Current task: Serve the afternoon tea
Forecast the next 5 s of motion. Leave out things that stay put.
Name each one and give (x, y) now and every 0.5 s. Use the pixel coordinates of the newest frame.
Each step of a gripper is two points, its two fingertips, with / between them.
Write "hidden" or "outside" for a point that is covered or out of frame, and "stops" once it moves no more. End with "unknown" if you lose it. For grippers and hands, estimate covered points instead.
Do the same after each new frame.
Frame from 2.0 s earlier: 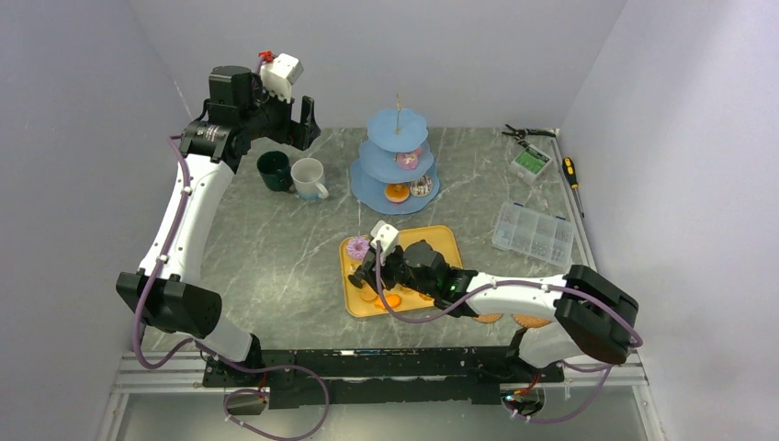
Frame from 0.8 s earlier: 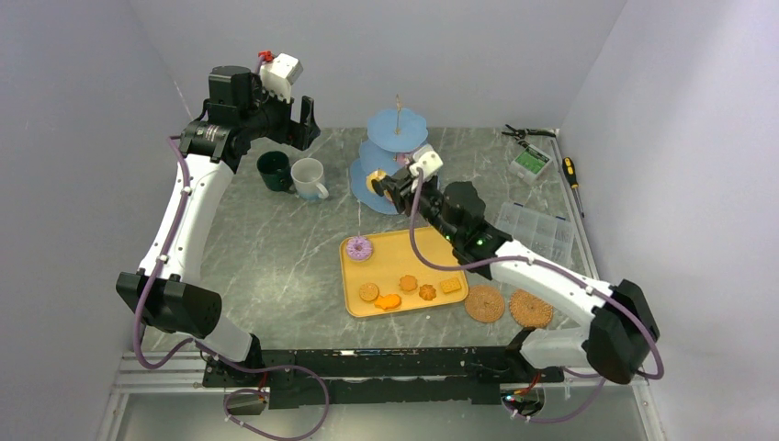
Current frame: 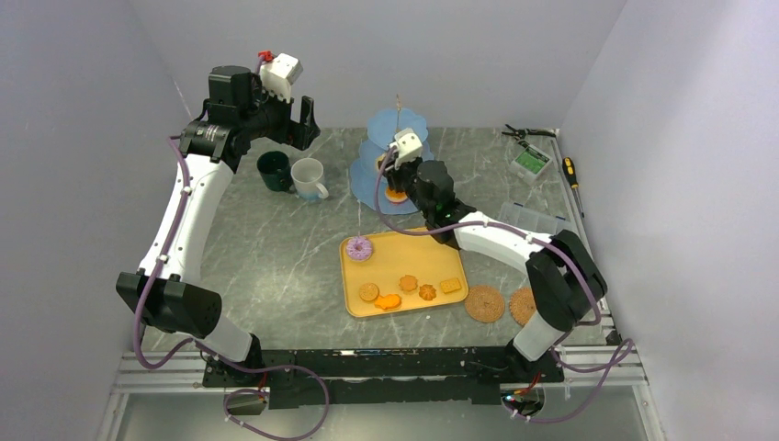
robot's left gripper: (288, 116)/(319, 131) (293, 115)/(323, 129) (325, 108)/(348, 123) (380, 110)/(392, 128) (394, 114)/(399, 128) (400, 116)/(401, 129) (404, 122)/(404, 129) (408, 122)/(408, 122) (417, 123)/(417, 123) (402, 124)/(402, 124) (392, 118)/(414, 134)
robot's right gripper: (383, 162)/(396, 155) (384, 160)/(400, 152) (390, 158)/(410, 148) (413, 185)/(433, 173) (419, 193)/(437, 183) (419, 197)/(437, 187) (420, 197)/(437, 187) (421, 198)/(438, 189) (427, 200)/(444, 191) stops

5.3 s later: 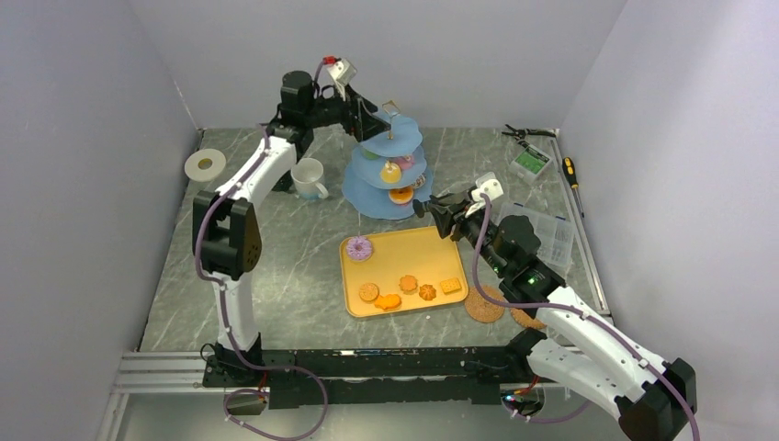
yellow cupcake: (391, 173) (391, 173) (392, 173) (398, 173) (409, 169) stops
green cupcake: (371, 152) (371, 152) (371, 153) (370, 156) (378, 155) (376, 159) (372, 165) stops
orange glazed donut: (400, 194) (400, 194) (401, 194) (407, 195) (416, 188) stops
robot's left gripper: (379, 111)/(391, 127) (392, 116)/(392, 130) (397, 119)/(396, 126) (399, 113)/(399, 113) (411, 111)/(411, 111) (411, 113)/(411, 113) (407, 118)/(407, 118) (386, 95)/(414, 116) (326, 87)/(358, 105) (294, 94)/(331, 109) (294, 97)/(331, 112)
robot's right gripper: (430, 203)/(447, 194) (430, 204)/(447, 195) (428, 205)/(445, 195) (428, 205)/(444, 196) (428, 208)/(445, 199) (430, 209)/(446, 200) (424, 219)/(438, 210) (400, 232)/(413, 222) (371, 247)/(385, 232) (360, 248)/(376, 231) (356, 251)/(372, 234)

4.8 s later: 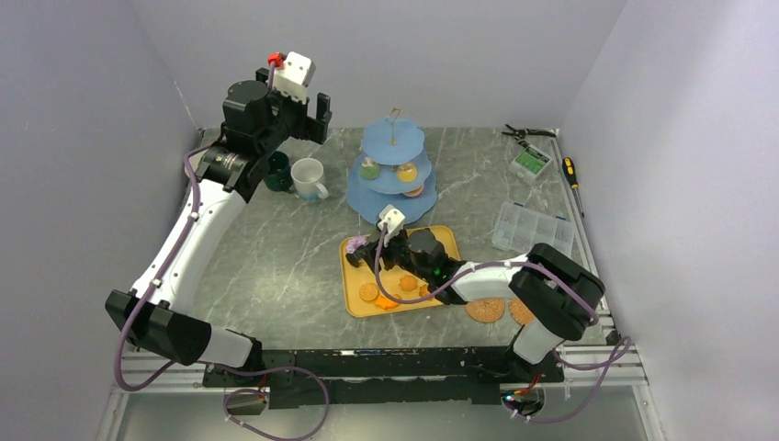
purple donut: (359, 247) (359, 236) (389, 204) (402, 206) stops
round biscuit: (369, 292) (369, 292) (369, 292) (369, 292) (369, 292) (369, 292) (369, 292) (369, 292) (369, 292) (368, 290) (371, 261)
robot's left gripper: (294, 97)/(331, 112) (293, 96)/(330, 112) (289, 94)/(327, 109) (287, 93)/(325, 108) (286, 92)/(323, 107) (291, 94)/(327, 111) (271, 105)/(307, 116) (256, 140)/(290, 149) (249, 154)/(283, 161) stops
robot's right gripper: (357, 251)/(374, 233) (359, 241)/(373, 226) (389, 207)/(405, 197) (399, 209)/(414, 201) (398, 201)/(419, 194) (401, 200)/(424, 192) (398, 234)/(419, 220) (381, 283)/(396, 264) (370, 293)/(383, 272) (361, 288)/(371, 271) (363, 263)/(373, 249)

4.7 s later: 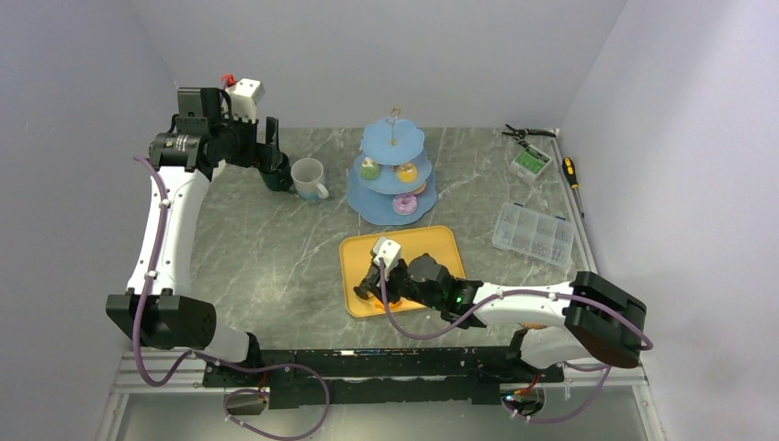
round biscuit: (368, 287) (374, 236) (381, 184) hidden hidden (386, 183) stops
orange fish-shaped pastry: (388, 301) (388, 301) (388, 301) (388, 301) (388, 301) (388, 301) (388, 301) (388, 301) (388, 301) (389, 299) (379, 271)
robot's right gripper: (363, 284)/(371, 270) (373, 205)/(386, 194) (380, 181)/(392, 170) (382, 174)/(395, 164) (379, 175)/(397, 162) (387, 203)/(404, 185) (383, 271)/(395, 252) (387, 285)/(400, 267) (387, 291)/(399, 273) (387, 290)/(396, 277) (382, 276)/(391, 263)

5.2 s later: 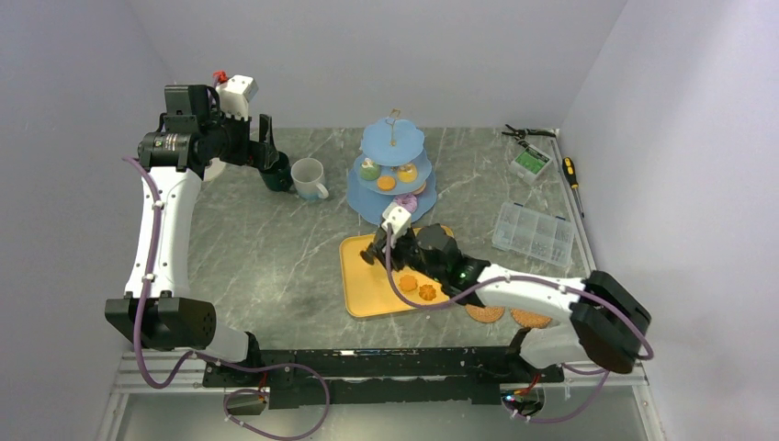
orange fish-shaped pastry: (371, 253) hidden hidden hidden (366, 200) stops
scalloped orange cookie: (408, 283) (408, 283) (408, 283) (408, 283) (408, 283) (408, 283) (408, 283) (408, 281) (395, 260) (386, 218) (383, 212)
robot's right gripper: (370, 248)/(380, 236) (361, 214)/(372, 205) (356, 198)/(369, 191) (352, 200)/(372, 189) (372, 222)/(391, 211) (398, 249)/(418, 239) (402, 269)/(422, 258) (404, 273)/(419, 264) (393, 255)/(405, 246) (380, 210)/(393, 203) (373, 207)/(390, 198)

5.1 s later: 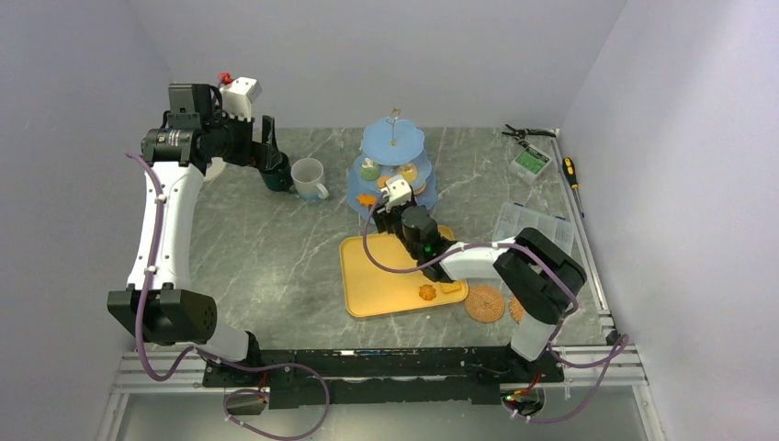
yellow tray: (403, 272) (403, 272) (403, 272) (403, 272) (403, 272) (403, 272) (400, 271) (381, 264) (374, 264) (368, 264) (368, 264)
orange swirl cookie: (427, 292) (427, 292) (427, 292) (427, 292) (427, 292) (427, 292) (424, 291) (405, 285) (397, 286) (389, 287) (389, 287)
robot's left gripper: (248, 150)/(281, 157) (248, 149)/(281, 157) (249, 149)/(281, 157) (289, 199)/(313, 211) (325, 235)/(343, 251) (330, 245)/(346, 262) (327, 230)/(343, 247) (304, 222)/(321, 236) (291, 212)/(314, 230) (293, 201)/(317, 219) (294, 199)/(319, 216)
robot's right gripper: (373, 206)/(392, 196) (391, 219)/(411, 210) (413, 255)/(433, 248) (423, 267)/(444, 261) (424, 268)/(445, 261) (425, 267)/(445, 260) (425, 267)/(445, 260) (419, 271)/(439, 263) (402, 269)/(422, 260) stops

